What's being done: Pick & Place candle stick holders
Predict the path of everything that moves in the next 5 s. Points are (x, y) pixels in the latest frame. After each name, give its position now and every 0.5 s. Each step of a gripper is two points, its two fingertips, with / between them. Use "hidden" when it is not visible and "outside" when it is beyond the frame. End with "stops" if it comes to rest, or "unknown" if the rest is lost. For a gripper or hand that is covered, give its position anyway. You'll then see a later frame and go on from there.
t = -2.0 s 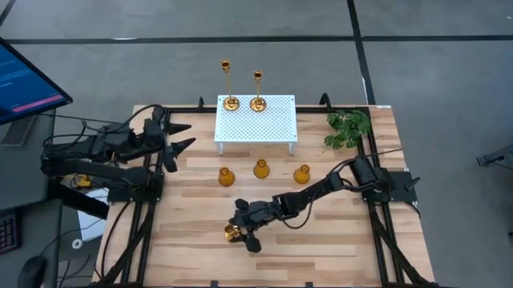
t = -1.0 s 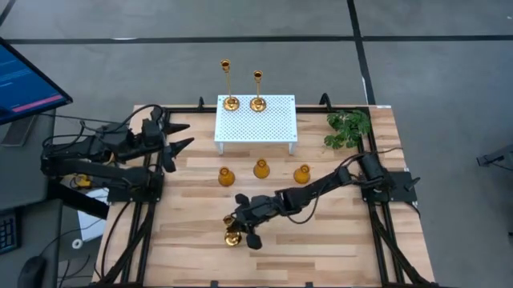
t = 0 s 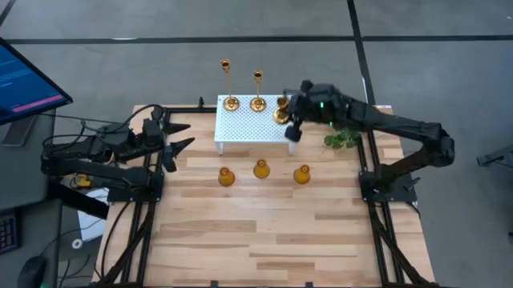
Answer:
short gold candlestick: (281, 111) (280, 100) stops
right gripper: (279, 106)/(279, 111) (278, 94)/(277, 99) (277, 88)/(276, 92) (277, 90)/(276, 95) (279, 89)/(277, 96) (280, 88)/(277, 96) (284, 86)/(281, 96) (296, 94)/(292, 105) (315, 118)/(312, 129) (335, 142)/(332, 153) (326, 166)/(322, 177)

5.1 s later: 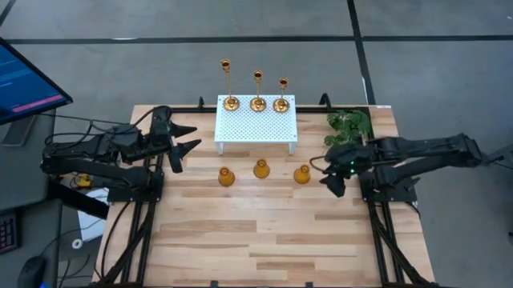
right gripper: (322, 171)/(319, 182) (324, 171)/(322, 182) (309, 164)/(309, 176) (304, 162)/(304, 175) (303, 162)/(303, 175) (301, 162)/(301, 175) (300, 162)/(300, 174) (300, 162)/(300, 172) stops

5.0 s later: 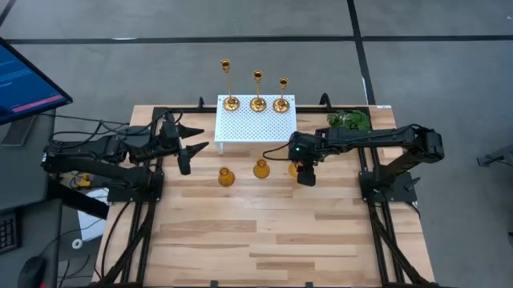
amber glass candle holder: (297, 169) (297, 169) (296, 159) (293, 147) (286, 129) (282, 125) stops
left gripper: (204, 130)/(209, 142) (204, 130)/(209, 142) (204, 130)/(209, 142) (204, 130)/(209, 142) (204, 130)/(209, 142) (204, 130)/(209, 142) (204, 130)/(209, 142) (204, 130)/(209, 142) (206, 131)/(211, 144) (209, 134)/(214, 147) (212, 137)/(217, 150)
right gripper: (297, 162)/(297, 170) (297, 162)/(297, 170) (299, 153)/(298, 161) (296, 139)/(295, 148) (288, 119)/(286, 128) (284, 114)/(281, 123) (282, 113)/(280, 122) (283, 113)/(280, 122) (289, 111)/(285, 120) (303, 106)/(298, 116) (317, 101)/(312, 113)

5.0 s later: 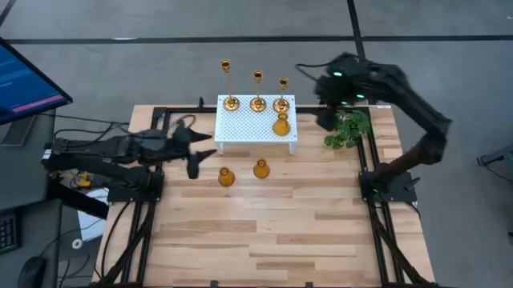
amber glass candle holder: (226, 177) (226, 177) (226, 177) (226, 177) (226, 177) (226, 177) (226, 177) (226, 177) (231, 176) (238, 158) (244, 130)
left gripper: (212, 137)/(217, 150) (212, 148)/(217, 160) (212, 159)/(217, 171) (213, 167)/(217, 179) (216, 166)/(220, 178) (220, 165)/(224, 178) (224, 165)/(228, 177) (227, 166)/(230, 175) (231, 166)/(234, 174) (238, 147)/(242, 155) (246, 117)/(250, 125)
right gripper: (317, 101)/(312, 113) (322, 104)/(317, 116) (327, 107)/(322, 120) (331, 109)/(325, 122) (330, 109)/(324, 121) (329, 108)/(323, 120) (329, 108)/(323, 120) (329, 108)/(323, 120) (339, 101)/(333, 114) (347, 99)/(341, 112) (334, 115)/(330, 126)

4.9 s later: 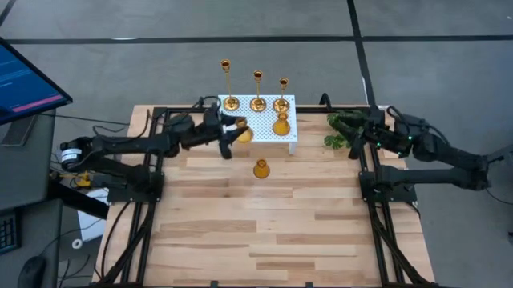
amber glass candle holder: (244, 131) (247, 124) (253, 120) stops
left gripper: (245, 118)/(249, 126) (250, 112)/(254, 119) (256, 108)/(260, 116) (260, 111)/(264, 119) (260, 112)/(265, 120) (259, 110)/(266, 123) (255, 108)/(262, 123) (241, 114)/(247, 130) (232, 144)/(238, 159) (236, 159)/(241, 174) (245, 158)/(250, 172)

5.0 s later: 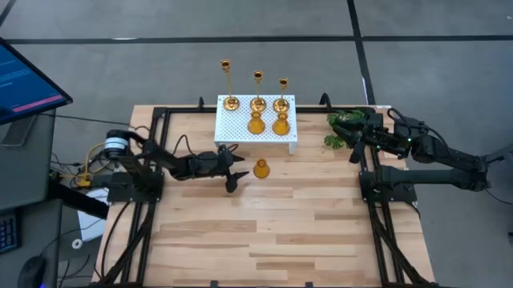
amber glass candle holder: (261, 169) (261, 169) (261, 169) (261, 169) (261, 169) (262, 173) (260, 170) (244, 143) (232, 121) stops
left gripper: (245, 158)/(250, 172) (253, 157)/(257, 170) (259, 155)/(262, 169) (262, 157)/(265, 169) (263, 160)/(265, 170) (263, 163)/(265, 172) (260, 160)/(262, 169) (243, 133)/(248, 141) (230, 112)/(236, 119) (230, 111)/(237, 120) (228, 110)/(238, 122)

